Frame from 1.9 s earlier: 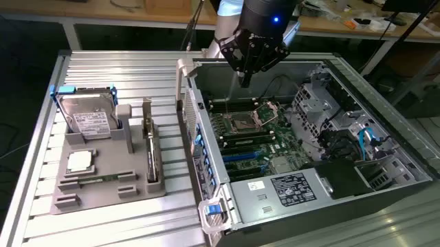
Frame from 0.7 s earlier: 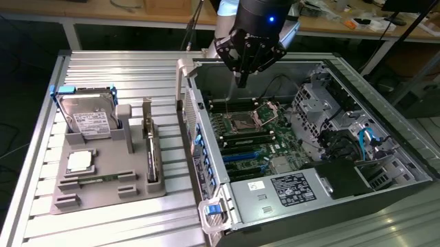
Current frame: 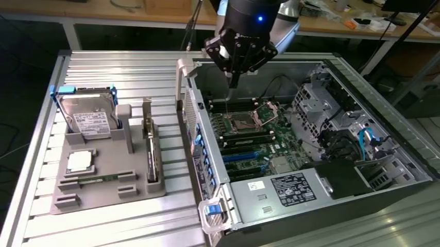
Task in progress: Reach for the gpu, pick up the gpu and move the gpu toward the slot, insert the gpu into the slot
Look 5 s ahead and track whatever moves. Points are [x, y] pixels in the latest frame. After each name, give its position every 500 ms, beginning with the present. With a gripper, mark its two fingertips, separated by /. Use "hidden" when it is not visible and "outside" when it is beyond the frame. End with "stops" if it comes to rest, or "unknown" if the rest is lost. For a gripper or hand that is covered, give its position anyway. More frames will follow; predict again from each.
black two-finger gripper: [231, 88]/[235, 89] [223, 89]/[227, 89] [215, 90]/[219, 90] [204, 90]/[208, 90] [194, 92]/[198, 92] [185, 93]/[189, 93] [175, 94]/[179, 94] [163, 97]/[168, 97] [151, 99]/[156, 99] [139, 102]/[144, 102] [138, 102]/[143, 102]

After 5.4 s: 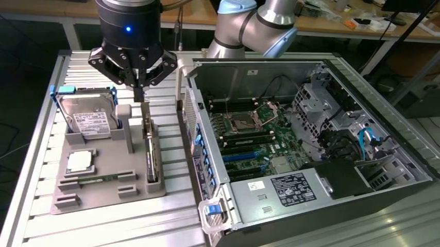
black two-finger gripper: [137, 102]/[142, 102] [136, 102]/[142, 102] [134, 102]/[144, 102] [128, 102]/[150, 102] [125, 104]/[150, 103] [124, 108]/[150, 107] [124, 115]/[150, 114] [125, 123]/[151, 121] [126, 133]/[151, 131] [130, 139]/[155, 137] [134, 144]/[158, 141]

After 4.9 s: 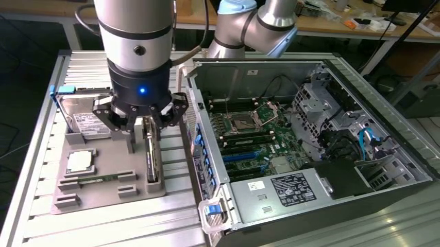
black two-finger gripper: [133, 143]/[158, 141] [134, 147]/[159, 144] [136, 150]/[161, 147] [138, 152]/[162, 150] [139, 152]/[162, 150] [139, 152]/[162, 150] [139, 153]/[161, 151] stops

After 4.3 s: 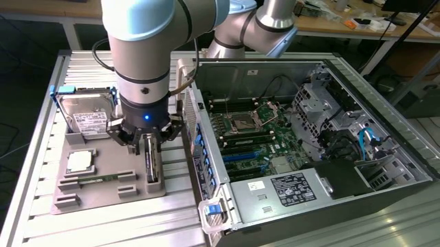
black two-finger gripper: [137, 154]/[159, 152] [139, 154]/[158, 152] [141, 154]/[158, 152] [143, 154]/[157, 152] [145, 154]/[157, 152] [145, 153]/[157, 152] [145, 152]/[156, 151] [144, 151]/[156, 150] [144, 149]/[156, 148] [144, 148]/[155, 146] [142, 144]/[155, 143]

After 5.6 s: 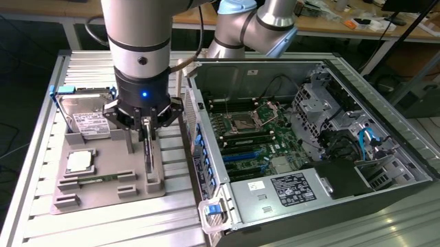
graphics card: [148, 138] [147, 134] [146, 130] [146, 126] [146, 123] [145, 119] [145, 115] [144, 110] [143, 104] [143, 98] [142, 92]
black two-finger gripper: [141, 141]/[153, 140] [140, 137]/[153, 135] [140, 132]/[153, 131] [139, 128]/[152, 127] [139, 124]/[152, 123] [138, 121]/[151, 119] [137, 116]/[151, 115] [136, 110]/[151, 110] [135, 104]/[150, 103] [134, 97]/[150, 97] [133, 91]/[150, 90]

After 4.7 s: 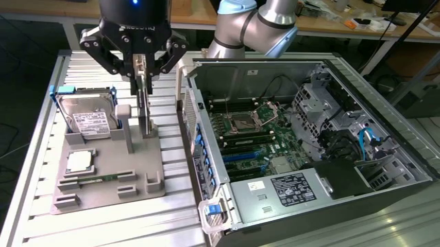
graphics card: [142, 95] [142, 89] [141, 83] [142, 78] [153, 79] [163, 80] [172, 80] [182, 81] [196, 81] [210, 82] [219, 82]
black two-finger gripper: [134, 95]/[150, 94] [133, 88]/[149, 88] [132, 82]/[149, 81] [133, 77]/[151, 76] [144, 77]/[160, 77] [155, 78]/[170, 78] [164, 78]/[179, 77] [176, 78]/[190, 77] [190, 79]/[203, 76] [204, 79]/[216, 76] [215, 79]/[225, 76]

